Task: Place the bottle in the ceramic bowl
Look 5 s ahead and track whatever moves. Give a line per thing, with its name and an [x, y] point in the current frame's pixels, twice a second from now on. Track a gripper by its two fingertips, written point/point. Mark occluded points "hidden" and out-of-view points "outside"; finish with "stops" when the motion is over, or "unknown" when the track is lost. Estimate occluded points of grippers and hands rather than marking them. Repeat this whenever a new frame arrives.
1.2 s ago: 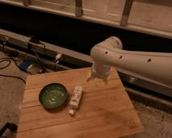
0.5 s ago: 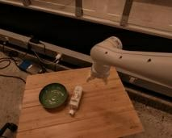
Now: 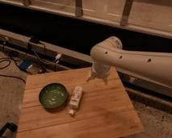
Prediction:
robot's right gripper: [88, 81]/[105, 82] [88, 81]/[105, 82] [86, 80]/[103, 81] [70, 79]/[86, 80] [67, 79]/[84, 80] [71, 82]/[86, 84] [74, 84]/[90, 86] [72, 89]/[88, 91] [69, 93]/[85, 95] [69, 93]/[84, 95] [73, 93]/[87, 96]

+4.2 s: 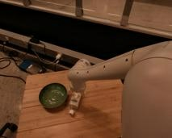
small plastic bottle with white cap: [76, 100] [76, 100] [76, 100] [76, 100] [76, 100] [75, 100] [77, 98] [72, 95] [64, 92] [57, 88] [57, 89]
robot's right gripper: [69, 93]/[84, 95] [69, 93]/[85, 95] [74, 93]/[88, 96] [71, 95]/[86, 98] [68, 98]/[83, 100] [71, 100]/[78, 101] [77, 100]/[78, 100] [76, 92]/[78, 92] [65, 87]/[66, 87] [56, 89]/[58, 89] [50, 89]/[63, 88]

